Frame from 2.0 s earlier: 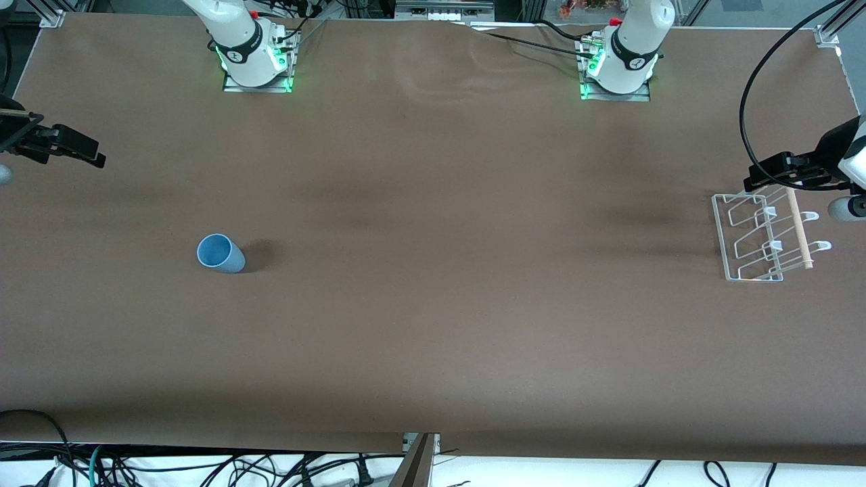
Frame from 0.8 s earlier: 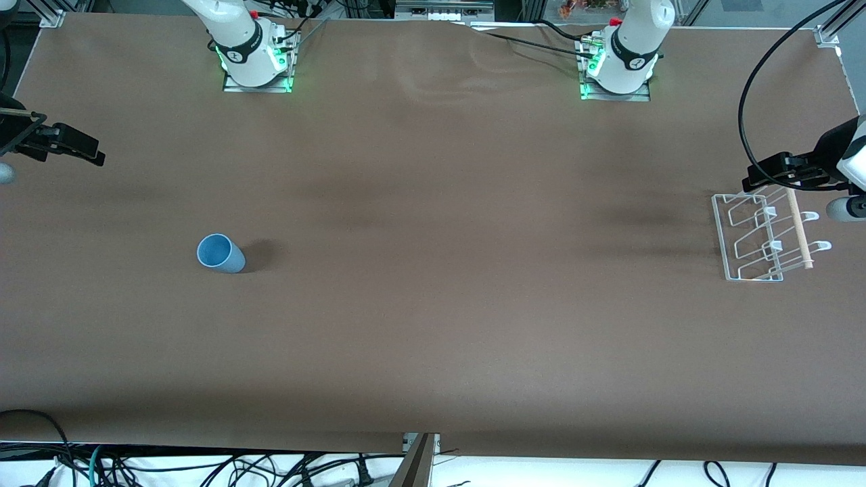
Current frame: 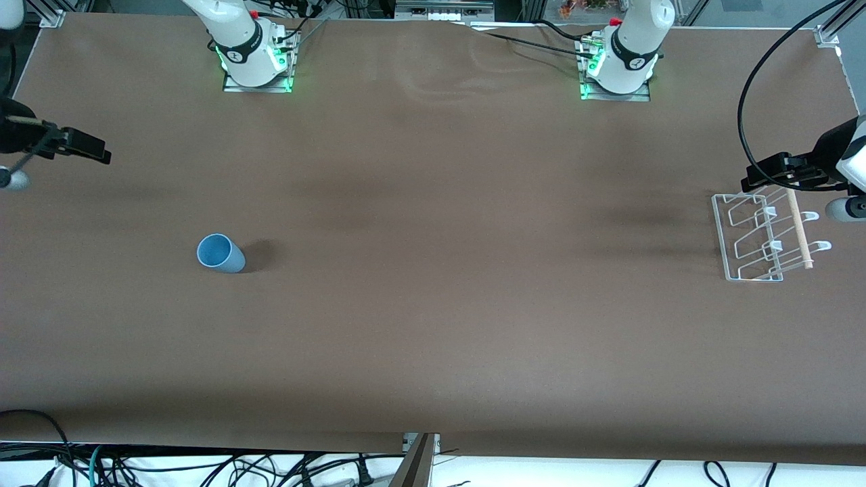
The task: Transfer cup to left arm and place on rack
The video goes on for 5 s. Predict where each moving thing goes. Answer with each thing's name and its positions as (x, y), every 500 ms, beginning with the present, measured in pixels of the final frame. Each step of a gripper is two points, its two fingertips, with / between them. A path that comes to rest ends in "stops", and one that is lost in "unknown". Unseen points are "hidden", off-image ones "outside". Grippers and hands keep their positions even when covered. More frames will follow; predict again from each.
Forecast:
blue plastic cup: (221, 253) (221, 253) (221, 253) (221, 253) (221, 253) (218, 257) (233, 260) (307, 240) (387, 210) (435, 194) (463, 188)
robot's left gripper: (744, 186)/(797, 184) (744, 186)/(797, 184) (731, 191)/(781, 190) (722, 188)/(771, 198) (714, 192)/(756, 221) (697, 188)/(731, 229) (664, 189)/(686, 237) (610, 191)/(625, 243) (540, 193)/(552, 243) (504, 187)/(511, 233) (477, 171)/(485, 216)
robot's right gripper: (55, 154)/(106, 158) (91, 200)/(137, 204) (134, 245)/(175, 248) (160, 251)/(197, 254) (180, 252)/(212, 253) (200, 256)/(203, 256) (212, 261)/(214, 261) (290, 242)/(291, 242) (371, 212)/(373, 212) (419, 199)/(421, 198) (448, 194)/(450, 194)

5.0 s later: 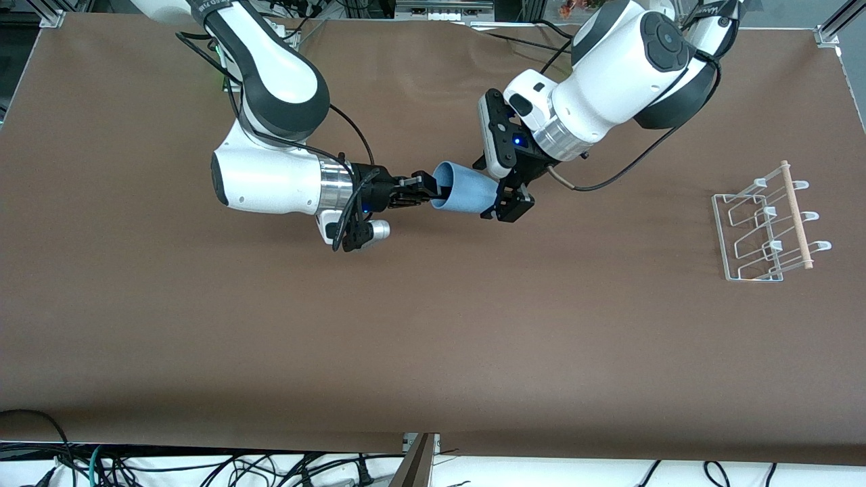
blue plastic cup: (464, 188) (468, 187) (478, 192) (487, 197) (591, 210) (726, 226) (821, 235) (839, 217) (819, 214) (807, 209) (805, 208)
robot's left gripper: (477, 170)/(485, 216) (473, 174)/(482, 219) (470, 185)/(478, 218) (480, 191)/(488, 223) (584, 203)/(597, 237) (743, 213)/(757, 246) (855, 206)/outside (853, 203)/(854, 237) (834, 203)/(833, 235) (821, 198)/(821, 228) (821, 197)/(822, 227)
robot's right gripper: (449, 194)/(450, 194) (454, 192)/(455, 191) (455, 194)/(456, 193) (451, 195)/(462, 189) (421, 209)/(449, 190) (312, 237)/(352, 216) (199, 237)/(247, 224) (109, 222)/(162, 220) (87, 191)/(136, 192) (77, 167)/(125, 171) (43, 146)/(96, 151)

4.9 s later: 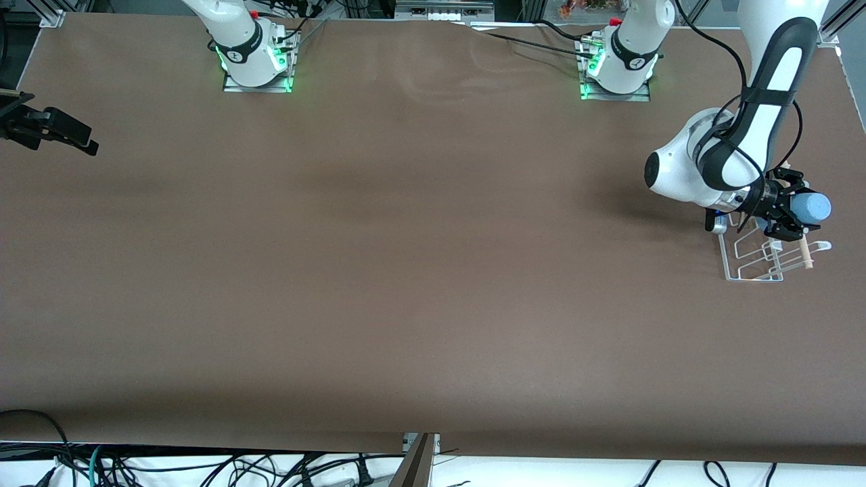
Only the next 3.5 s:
blue plastic cup: (805, 208) (802, 208) (793, 209) (776, 213) (759, 220) (752, 223) stops
robot's left gripper: (821, 198)/(821, 228) (818, 197)/(819, 226) (808, 199)/(810, 227) (801, 200)/(803, 229) (802, 196)/(809, 233) (793, 195)/(832, 224) (767, 202)/(822, 223) (753, 190)/(807, 195)
robot's right gripper: (40, 146)/(94, 151) (50, 151)/(102, 156) (50, 151)/(102, 157) (50, 152)/(102, 157) (51, 153)/(102, 158) (51, 156)/(103, 161) (56, 167)/(106, 173) (57, 179)/(107, 185)

